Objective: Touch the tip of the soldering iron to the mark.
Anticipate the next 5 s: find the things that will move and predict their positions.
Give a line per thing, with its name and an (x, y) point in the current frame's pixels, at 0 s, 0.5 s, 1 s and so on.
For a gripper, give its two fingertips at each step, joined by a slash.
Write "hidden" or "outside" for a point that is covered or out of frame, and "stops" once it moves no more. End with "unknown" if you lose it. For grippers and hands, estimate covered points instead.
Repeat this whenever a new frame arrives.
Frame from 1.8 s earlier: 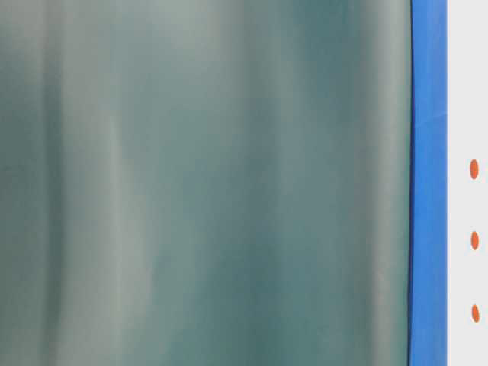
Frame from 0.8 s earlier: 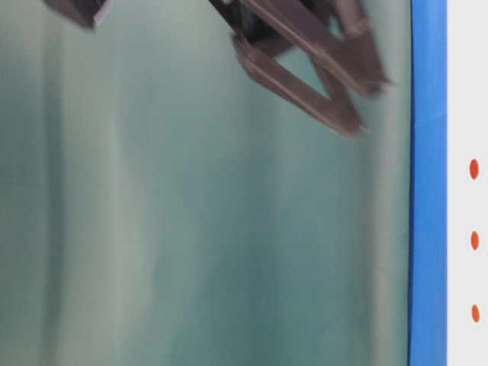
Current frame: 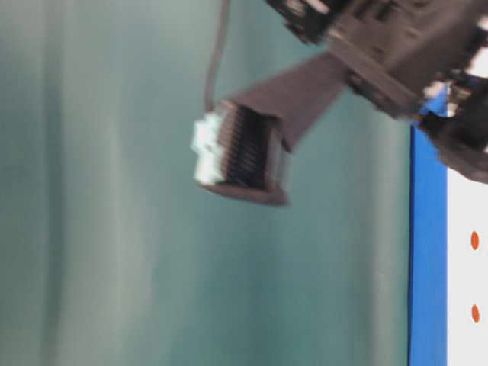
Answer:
red-handled soldering iron: hidden hidden hidden hidden hidden (409, 190) (364, 191) (348, 178) (354, 160) (359, 142) (365, 147)
black robot gripper: outside outside outside outside outside (444, 164)/(430, 171) (389, 173)/(380, 178) (368, 162)/(361, 166) (371, 142)/(364, 147) (375, 122)/(368, 127) (381, 128)/(373, 133)

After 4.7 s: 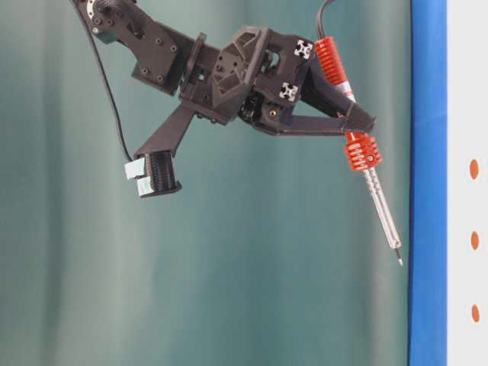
red-handled soldering iron: (358, 142) (370, 152) (417, 184) (431, 190) (432, 190) (432, 190) (416, 189) (376, 186) (339, 175) (331, 156) (329, 121)
black robot gripper: (375, 122)/(368, 127) (386, 133)/(378, 138) (434, 166)/(426, 170) (450, 171)/(440, 175) (450, 171)/(441, 175) (450, 171)/(441, 175) (434, 170)/(425, 174) (392, 167)/(385, 171) (355, 156)/(348, 161) (346, 136)/(339, 141) (345, 100)/(338, 106)

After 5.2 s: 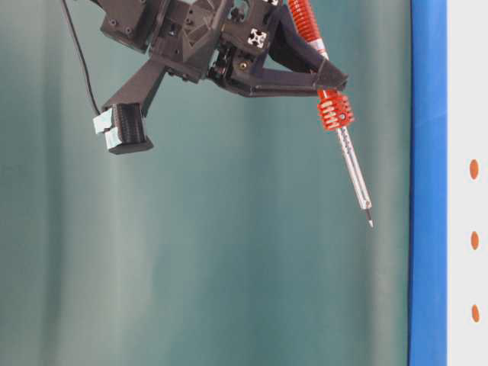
red-handled soldering iron: (331, 100) (332, 99) (344, 79) (407, 109) (428, 120) (428, 120) (428, 120) (407, 122) (350, 124) (294, 106) (291, 58)
black robot gripper: (347, 79)/(340, 86) (348, 79)/(341, 85) (358, 58)/(351, 66) (422, 88)/(414, 94) (446, 97)/(438, 103) (446, 97)/(438, 103) (446, 97)/(438, 103) (425, 99)/(417, 105) (366, 103)/(358, 109) (311, 86)/(304, 92) (308, 39)/(301, 45)

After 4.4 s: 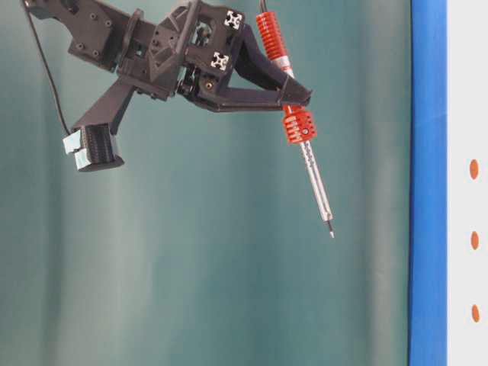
red-handled soldering iron: (295, 115) (292, 67) (288, 20) (311, 22) (362, 44) (419, 43) (422, 41) (424, 41) (425, 41) (423, 41) (337, 51)
black robot gripper: (311, 95)/(305, 101) (308, 48)/(302, 54) (306, 1)/(299, 7) (328, 2)/(321, 10) (378, 23)/(371, 31) (437, 21)/(429, 29) (440, 18)/(432, 27) (441, 18)/(433, 27) (443, 18)/(435, 26) (442, 19)/(433, 27) (351, 30)/(344, 37)

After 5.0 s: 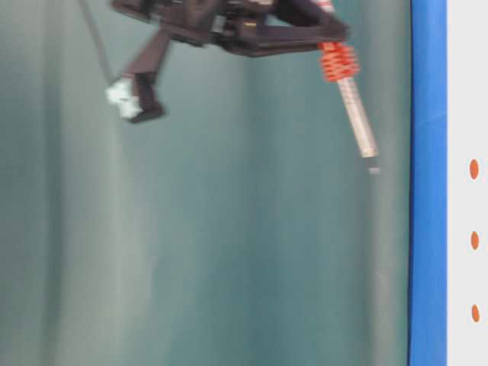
red-handled soldering iron: (335, 51) (301, 45) (290, 35) (312, 19) (335, 3) (350, 62) (363, 139) (374, 200) hidden hidden hidden
black robot gripper: (349, 30)/(342, 37) (315, 25)/(309, 32) (295, 21)/(289, 29) outside outside outside outside (413, 165)/(398, 174) outside outside outside

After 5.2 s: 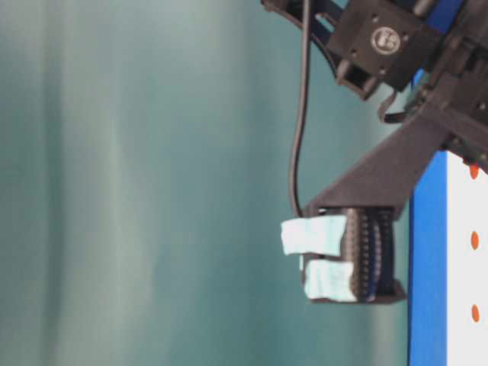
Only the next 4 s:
black robot gripper: outside outside outside outside (437, 117)/(386, 130) (385, 134)/(352, 139) (335, 113)/(318, 119) (274, 12)/(262, 32) outside

